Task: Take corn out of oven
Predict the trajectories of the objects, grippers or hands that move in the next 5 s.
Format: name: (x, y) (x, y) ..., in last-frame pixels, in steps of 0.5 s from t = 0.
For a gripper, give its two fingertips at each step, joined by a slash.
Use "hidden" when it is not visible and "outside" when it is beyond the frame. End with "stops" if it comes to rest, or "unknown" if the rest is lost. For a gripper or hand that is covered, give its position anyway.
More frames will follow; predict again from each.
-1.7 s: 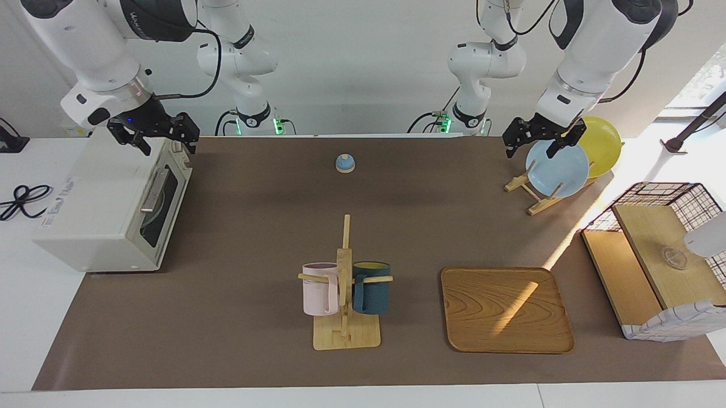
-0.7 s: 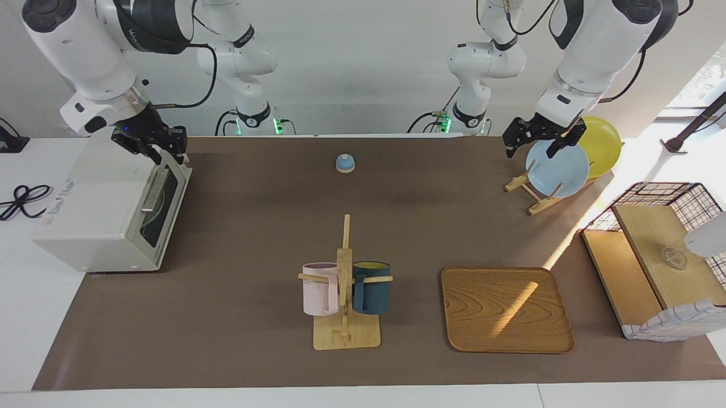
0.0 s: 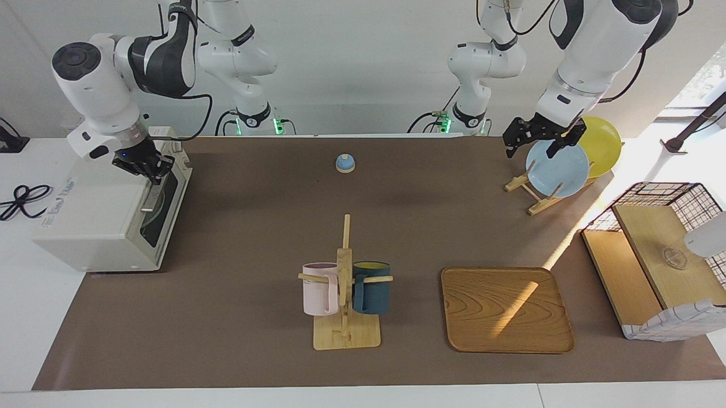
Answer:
oven door with glass window: (160, 206) (160, 206) (161, 206) (162, 205) (168, 204) (184, 209) (192, 214) (198, 221) stops
pale green plate: hidden hidden hidden hidden (145, 206) (152, 206) (156, 207) (159, 209) stops
yellow corn cob: hidden hidden hidden hidden (140, 201) (147, 201) (152, 201) (159, 203) stops
robot's right gripper: (156, 182)/(157, 182) (156, 182)/(156, 182) (157, 182)/(157, 183) (165, 184)/(166, 184) (190, 191)/(190, 191) (214, 205)/(215, 205) (223, 211)/(223, 211) (231, 220)/(231, 220) (233, 222)/(233, 222) (234, 215)/(240, 216) (193, 199)/(214, 203)

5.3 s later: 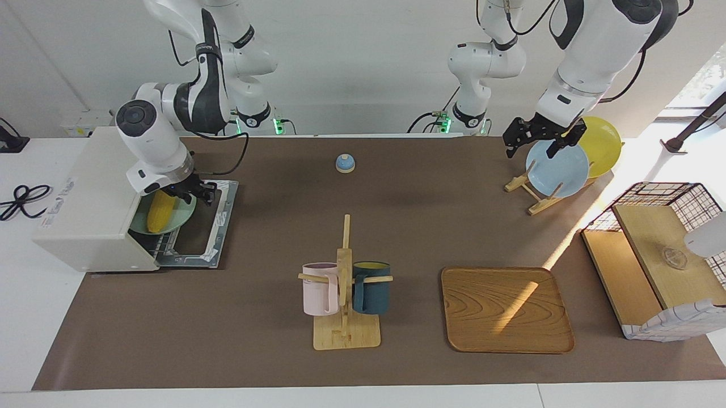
pale green plate: (163, 210) (163, 210) (167, 211) (193, 214) (227, 212) (278, 203) (338, 210) stops
yellow corn cob: (162, 204) (162, 204) (170, 205) (201, 208) (223, 209) (275, 201) (335, 206) stops
robot's left gripper: (512, 155)/(550, 155) (512, 155)/(550, 155) (512, 155)/(550, 155) (512, 155)/(550, 155) (512, 155)/(550, 155) (514, 155)/(551, 155) (522, 159)/(559, 157) (524, 160)/(561, 159) (513, 161)/(551, 161) (437, 171)/(473, 176) (360, 184)/(393, 191)
robot's right gripper: (189, 202)/(208, 204) (189, 207)/(205, 207) (198, 206)/(199, 206) (229, 203)/(231, 203) (274, 198)/(275, 198) (339, 207)/(340, 208) (367, 212)/(368, 212) (370, 212)/(376, 214) (323, 212)/(327, 214) (259, 218)/(260, 218) (241, 225)/(241, 225)

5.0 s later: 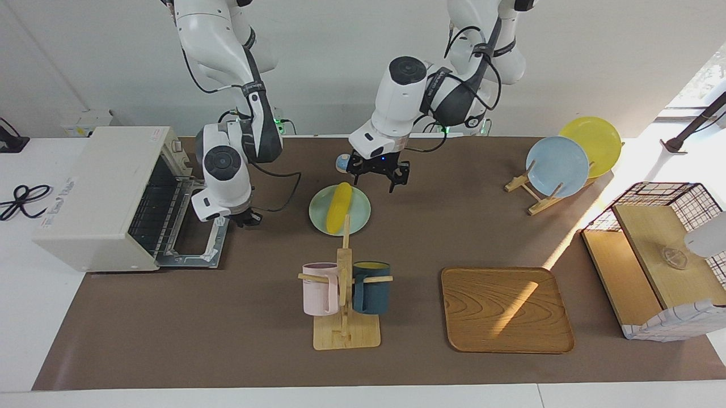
oven door with glass window: (200, 223) (200, 223) (200, 223) (195, 217) (182, 210) (167, 207) (160, 206) stops
yellow corn cob: (338, 207) (338, 207) (338, 207) (338, 207) (346, 210) (360, 214) (406, 234) (463, 278) (483, 303) (487, 311) (487, 311)
robot's left gripper: (358, 185)/(390, 191) (324, 199)/(353, 208) (318, 200)/(345, 210) (320, 203)/(347, 211) (328, 209)/(345, 213) (347, 211)/(365, 214) (426, 246)/(446, 246) (468, 294)/(488, 294) (478, 309)/(497, 309) (478, 302)/(511, 303) (501, 241)/(540, 243)
robot's right gripper: (241, 225)/(241, 225) (236, 227)/(236, 227) (230, 228)/(230, 228) (222, 217)/(222, 217) (175, 193)/(176, 193) (158, 183)/(159, 183) (149, 163)/(150, 163) (159, 145)/(169, 145) (175, 146)/(187, 145) (165, 145)/(197, 143) (152, 143)/(194, 142)

